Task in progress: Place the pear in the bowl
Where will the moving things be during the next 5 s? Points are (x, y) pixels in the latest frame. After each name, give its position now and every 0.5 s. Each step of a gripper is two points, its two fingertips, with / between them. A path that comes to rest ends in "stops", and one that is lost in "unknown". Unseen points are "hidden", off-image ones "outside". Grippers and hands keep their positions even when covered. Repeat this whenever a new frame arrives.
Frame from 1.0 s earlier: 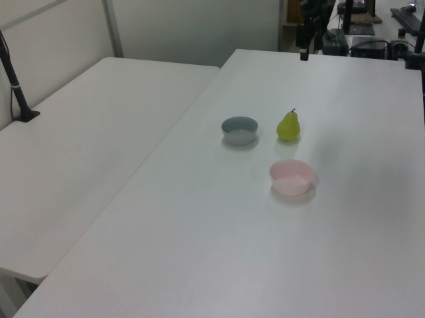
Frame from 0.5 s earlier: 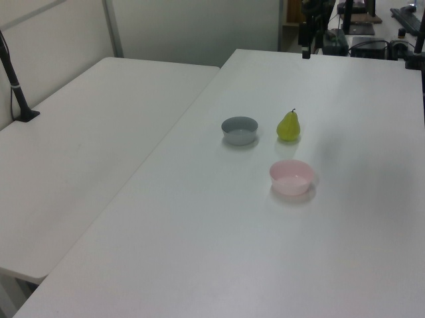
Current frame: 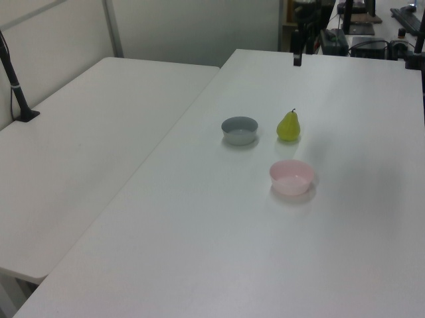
green pear: (289, 128) (289, 128) (289, 128) (289, 128) (289, 128) (288, 120) (284, 90) (279, 90) (279, 118) (287, 139) (286, 163)
gripper: (309, 56)/(298, 66) (292, 89)/(283, 102) (295, 111)/(290, 126) (295, 121)/(292, 137) (293, 123)/(290, 138) (292, 123)/(290, 137) (288, 88)/(284, 101) (285, 87)/(281, 100) (282, 116)/(281, 132) (290, 134)/(291, 152) (288, 158)/(290, 178)

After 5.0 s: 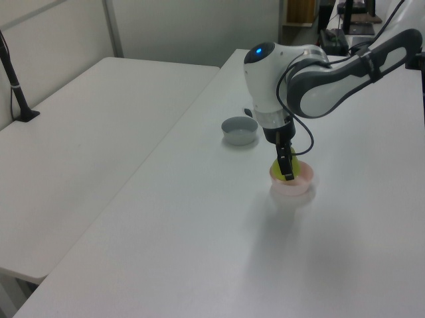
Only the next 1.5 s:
gripper: (289, 160)/(290, 179) (290, 164)/(292, 184) (290, 161)/(291, 183) (289, 137)/(289, 158)

